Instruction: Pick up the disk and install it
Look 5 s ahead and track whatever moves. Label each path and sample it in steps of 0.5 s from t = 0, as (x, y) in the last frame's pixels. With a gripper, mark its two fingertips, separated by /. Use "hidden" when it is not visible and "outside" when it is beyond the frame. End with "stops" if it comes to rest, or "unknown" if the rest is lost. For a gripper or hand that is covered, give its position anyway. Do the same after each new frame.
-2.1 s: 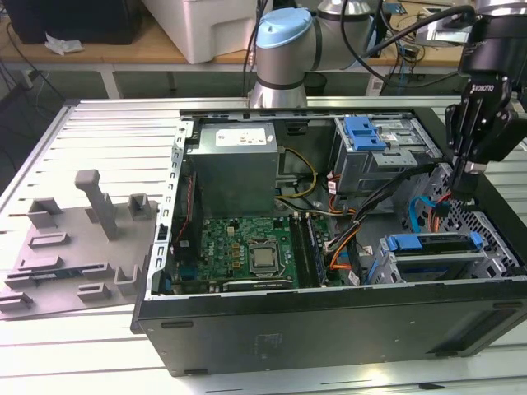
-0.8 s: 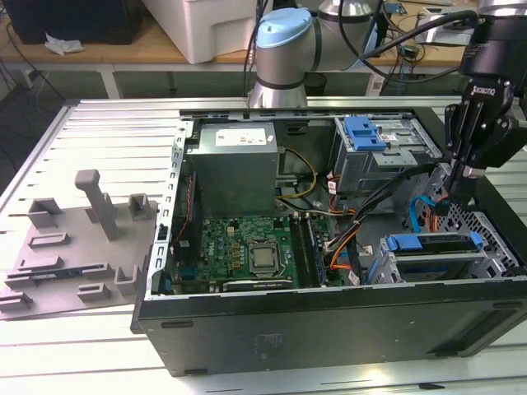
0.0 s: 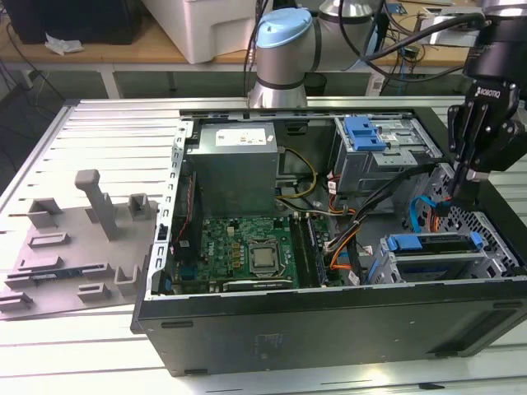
gripper: (462, 192)/(465, 194) (462, 194)/(465, 196) (463, 197)/(466, 200) (463, 200)/(466, 203) (462, 202)/(465, 205) (461, 203)/(464, 206) stops

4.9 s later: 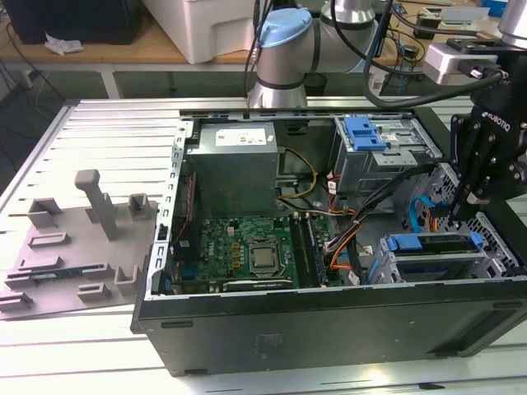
gripper: (461, 206)/(464, 210) (461, 207)/(464, 210) (460, 207)/(463, 211) (460, 207)/(464, 211) (461, 209)/(464, 213) (462, 211)/(465, 215) (461, 213)/(464, 217) (460, 215)/(463, 219) stops

